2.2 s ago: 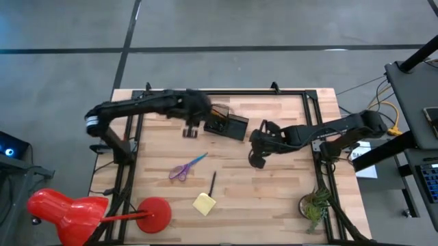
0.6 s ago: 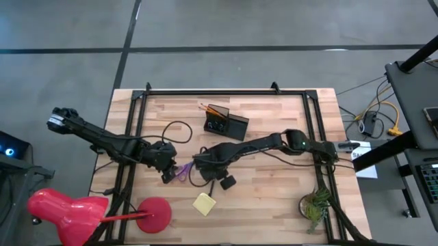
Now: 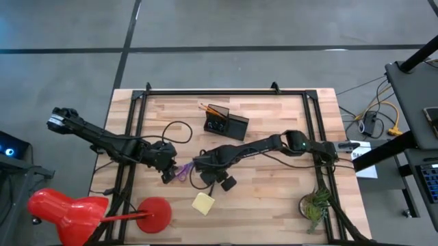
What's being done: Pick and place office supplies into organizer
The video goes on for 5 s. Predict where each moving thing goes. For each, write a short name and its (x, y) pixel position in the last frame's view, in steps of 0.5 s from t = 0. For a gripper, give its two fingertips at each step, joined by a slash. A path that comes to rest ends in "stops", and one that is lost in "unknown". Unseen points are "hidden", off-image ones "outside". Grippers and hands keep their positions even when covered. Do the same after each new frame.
black pen: (212, 184) (207, 176) (202, 169) (199, 155) (208, 134) (216, 127) (218, 128) (218, 128) (218, 128) (216, 128) (215, 126)
yellow sticky note pad: (203, 203) (198, 193) (191, 181) (183, 176) stops
robot's left gripper: (177, 164)/(178, 168) (177, 164)/(179, 168) (178, 164)/(179, 168) (181, 160)/(183, 164) (182, 144)/(184, 148) (191, 125)/(192, 127) (204, 121)/(205, 123) (209, 123)/(211, 125) (208, 124)/(210, 126) (208, 125)/(209, 127) (209, 122)/(209, 122)
robot's right gripper: (216, 177)/(214, 174) (221, 176)/(220, 175) (216, 177)/(216, 176) (205, 164)/(205, 163) (220, 142)/(220, 142) (227, 141)/(227, 140) (229, 139)/(229, 138) stops

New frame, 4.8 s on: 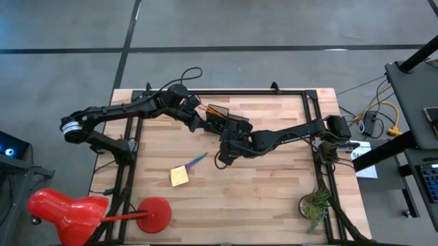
black pen: (216, 128) (214, 123) (213, 118) (211, 113) (216, 116) (216, 116) (216, 116) (216, 116) (216, 116) (216, 116) hidden
yellow sticky note pad: (179, 176) (179, 176) (179, 176) (179, 176) (179, 176) (179, 176) (179, 176) (179, 176) (180, 177) (180, 178) (192, 166)
robot's left gripper: (209, 125)/(209, 125) (208, 114)/(208, 114) (205, 104)/(205, 105) (206, 105)/(208, 109) (190, 121)/(191, 126) (172, 153)/(174, 156) (164, 164)/(166, 167) (164, 168)/(168, 173) (169, 167)/(174, 173) (174, 171)/(177, 174) (177, 172)/(177, 172)
robot's right gripper: (226, 138)/(227, 137) (230, 140)/(232, 137) (246, 149)/(248, 146) (246, 149)/(247, 147) (227, 156)/(228, 154) (205, 159)/(205, 155) (202, 162)/(202, 157) (203, 164)/(204, 159) (203, 166)/(204, 161) (204, 167)/(205, 162) (211, 156)/(212, 151)

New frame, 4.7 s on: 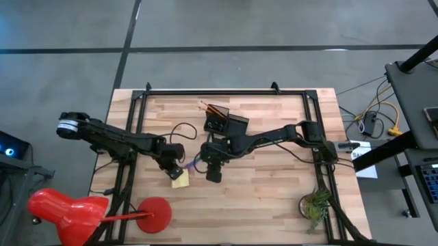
yellow sticky note pad: (180, 178) (199, 157) (219, 136) (236, 129) (237, 127) hidden (237, 130) stops
robot's left gripper: (175, 172)/(176, 173) (184, 166)/(184, 166) (218, 138)/(218, 138) (239, 122)/(239, 122) (239, 121)/(239, 121) (242, 123)/(242, 125) (238, 118)/(236, 125) (204, 150)/(205, 155) (180, 165)/(181, 167) (178, 171)/(179, 174) (183, 175)/(184, 178)
robot's right gripper: (207, 167)/(208, 162) (220, 138)/(222, 135) (258, 127)/(261, 125) (262, 129)/(265, 128) (262, 130)/(265, 128) (263, 130)/(265, 128) (264, 131)/(266, 129) (243, 147)/(244, 145) (218, 165)/(218, 162) (214, 169)/(215, 164) (215, 171)/(216, 166)

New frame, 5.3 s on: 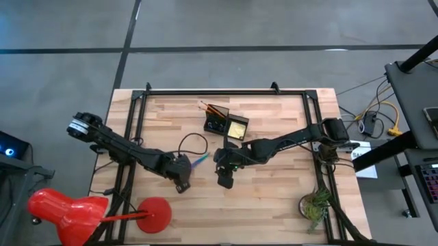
purple scissors: (190, 167) (191, 166) (192, 166) (194, 166) (194, 166) (194, 167) (193, 161) (190, 134) (196, 108) (202, 99) (206, 102)
robot's left gripper: (185, 175)/(186, 178) (185, 173)/(187, 176) (185, 172)/(187, 174) (186, 169)/(188, 172) (182, 170)/(185, 177) (183, 172)/(185, 176) (182, 166)/(182, 168) (181, 125)/(181, 127) (193, 83)/(192, 84) (201, 90)/(200, 91) (205, 96)/(203, 97)
robot's right gripper: (215, 172)/(216, 167) (215, 172)/(216, 167) (215, 172)/(217, 167) (216, 171)/(218, 167) (216, 169)/(218, 165) (216, 169)/(218, 165) (215, 165)/(217, 161) (239, 157)/(241, 154) (248, 156)/(251, 154) stops

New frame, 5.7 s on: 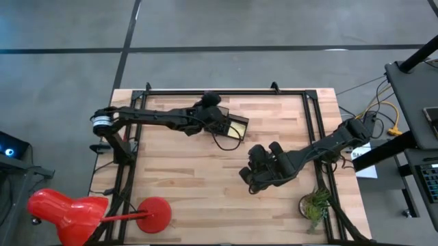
robot's left gripper: (209, 95)/(204, 99) (207, 127)/(207, 137) (195, 138)/(194, 147) (192, 131)/(190, 139) (181, 135)/(178, 143) (178, 137)/(176, 144) (172, 138)/(170, 145) (172, 136)/(172, 142) stops
robot's right gripper: (250, 157)/(252, 155) (240, 161)/(241, 159) (256, 137)/(256, 137) (287, 125)/(287, 125) (294, 133)/(294, 133) (298, 133)/(298, 133) (291, 133)/(291, 133) (279, 138)/(279, 138) (277, 136)/(277, 136) (280, 133)/(280, 133) (280, 126)/(280, 126)

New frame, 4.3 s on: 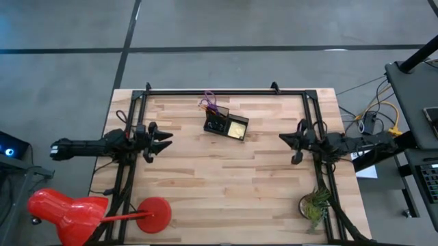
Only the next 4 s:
robot's right gripper: (278, 136)/(278, 136) (280, 130)/(280, 130) (277, 135)/(277, 135) (279, 154)/(279, 154) stops

